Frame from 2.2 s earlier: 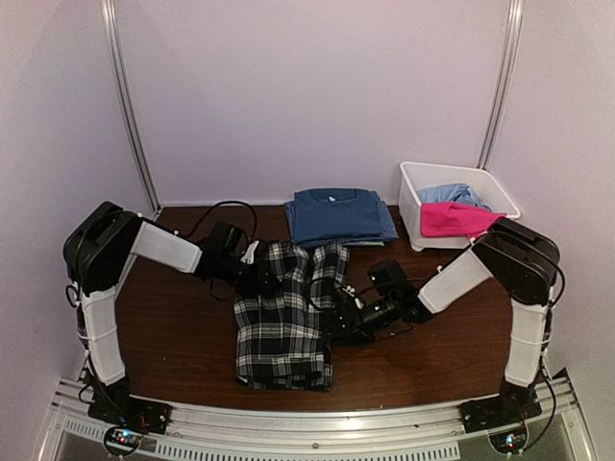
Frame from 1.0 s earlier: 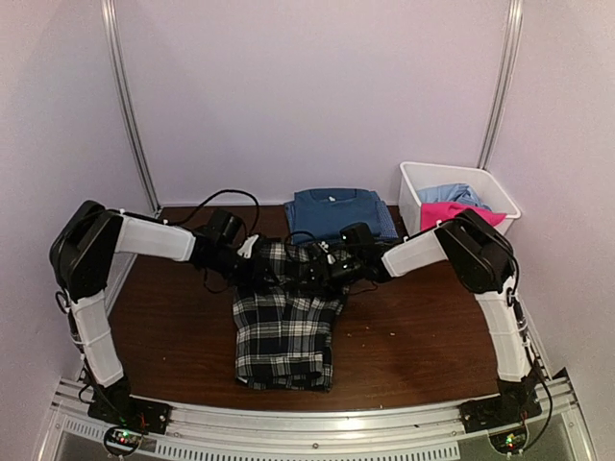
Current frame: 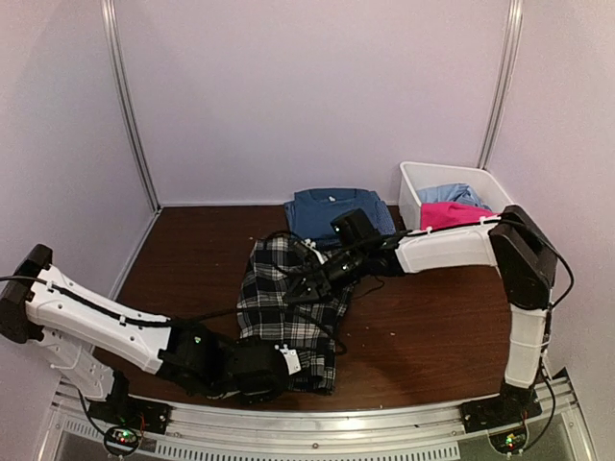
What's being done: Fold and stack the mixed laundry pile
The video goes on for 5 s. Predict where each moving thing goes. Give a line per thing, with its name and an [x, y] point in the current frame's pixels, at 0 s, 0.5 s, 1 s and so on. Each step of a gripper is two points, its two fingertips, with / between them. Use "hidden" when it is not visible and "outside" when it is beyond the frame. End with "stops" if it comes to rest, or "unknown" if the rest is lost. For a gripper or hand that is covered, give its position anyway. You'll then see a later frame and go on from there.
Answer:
black and white plaid garment: [291, 313] [291, 312] [293, 309] [297, 325] [308, 340] [310, 346] stops
robot's left gripper: [260, 348]/[271, 383] [284, 360]/[289, 395] [274, 354]/[277, 366] [275, 371]/[275, 375] [278, 387]/[277, 391] [294, 344]/[295, 348] [301, 327]/[301, 331] [294, 274]/[298, 293] [232, 270]/[257, 285] [276, 328]/[294, 331] [274, 339]/[294, 340]
robot's right gripper: [286, 300]/[292, 302] [295, 341]/[300, 342] [296, 347]/[300, 347] [296, 313]/[303, 317] [288, 284]/[301, 283] [280, 346]/[290, 340] [276, 351]/[287, 346] [325, 241]/[338, 248] [360, 253]/[370, 262] [318, 317]/[334, 322] [325, 340]/[341, 342]

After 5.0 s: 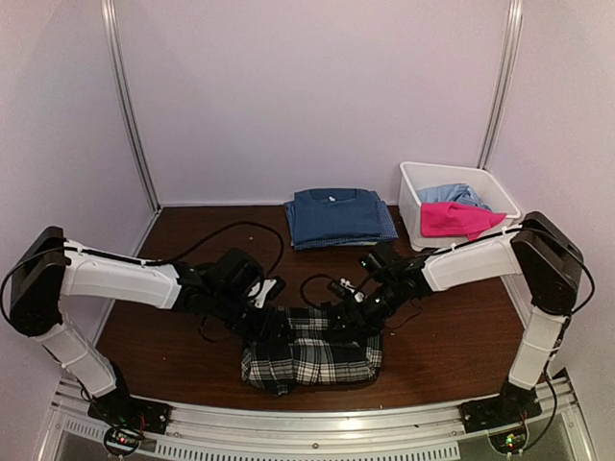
black and white plaid garment: [311, 349] [307, 346] [304, 344] [300, 340] [299, 333] [298, 327] [299, 326] [305, 316] [298, 312] [301, 314] [304, 316]
robot's left gripper: [273, 337]/[293, 338] [240, 337]/[261, 336] [219, 363]/[243, 344] [244, 369]/[264, 344] [241, 325]/[259, 308] [216, 309]/[242, 294] [229, 347]/[253, 326] [249, 313]/[265, 290] [229, 290]/[247, 270] [205, 312]/[225, 290] [242, 317]/[257, 292]
robot's right gripper: [326, 338]/[342, 339] [320, 311]/[336, 305] [335, 355]/[350, 352] [328, 346]/[340, 349] [337, 347]/[346, 347] [338, 347]/[346, 347] [336, 346]/[344, 346] [334, 348]/[342, 345] [329, 351]/[338, 344] [338, 329]/[352, 322] [324, 297]/[338, 297]

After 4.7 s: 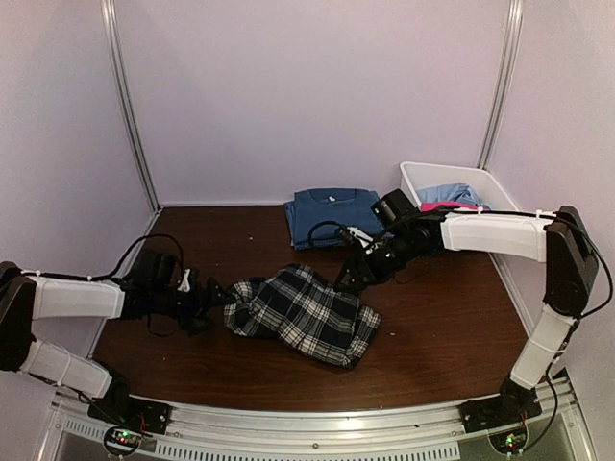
black and white plaid garment: [302, 314] [306, 318] [300, 316] [298, 311] [295, 306] [291, 299] stops
robot's left gripper: [216, 322]/[235, 299] [257, 311]/[267, 284] [247, 298]/[260, 274] [209, 258]/[234, 247] [280, 289]/[291, 286] [265, 322]/[278, 319] [284, 264]/[307, 290] [323, 308]/[326, 338] [343, 329]/[343, 333] [352, 326]/[352, 328] [339, 298]/[346, 325]
robot's right gripper: [334, 291]/[350, 287] [319, 310]/[332, 308] [316, 315]/[325, 305] [315, 260]/[328, 241] [324, 321]/[338, 325] [333, 288]/[346, 296] [373, 237]/[393, 247] [374, 289]/[392, 311] [354, 299]/[370, 326] [334, 292]/[345, 319] [332, 310]/[333, 312]

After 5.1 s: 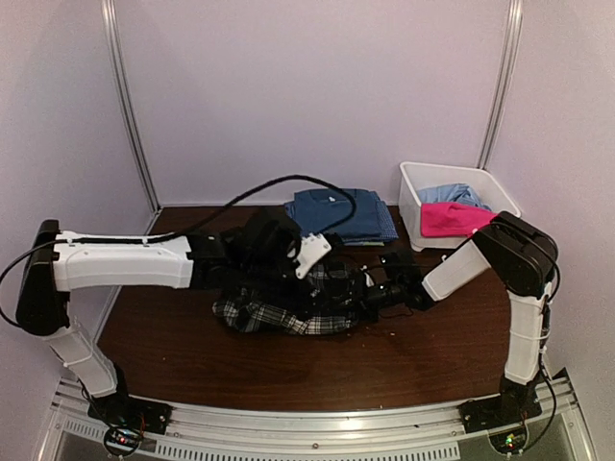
black and white plaid garment: [288, 296] [289, 297] [293, 298] [300, 291] [310, 270] [333, 169] [335, 205] [338, 204] [331, 206] stops
robot's left gripper: [309, 271]/[332, 303] [206, 327]/[234, 313] [234, 324]/[251, 302] [262, 307]/[278, 290] [290, 277]/[294, 276] [316, 178]/[320, 177] [317, 216]/[321, 215] [294, 209]/[316, 200] [251, 197]/[280, 192] [213, 144]/[242, 136] [180, 259]/[212, 255]
robot's right gripper: [331, 309]/[332, 311] [331, 310]/[332, 311] [330, 310]/[331, 311] [327, 308]/[328, 309] [337, 288]/[339, 288] [358, 176]/[361, 175] [361, 214]/[367, 212] [366, 197]/[393, 189] [370, 161]/[402, 154] [411, 143]/[442, 145] [425, 256]/[453, 260]

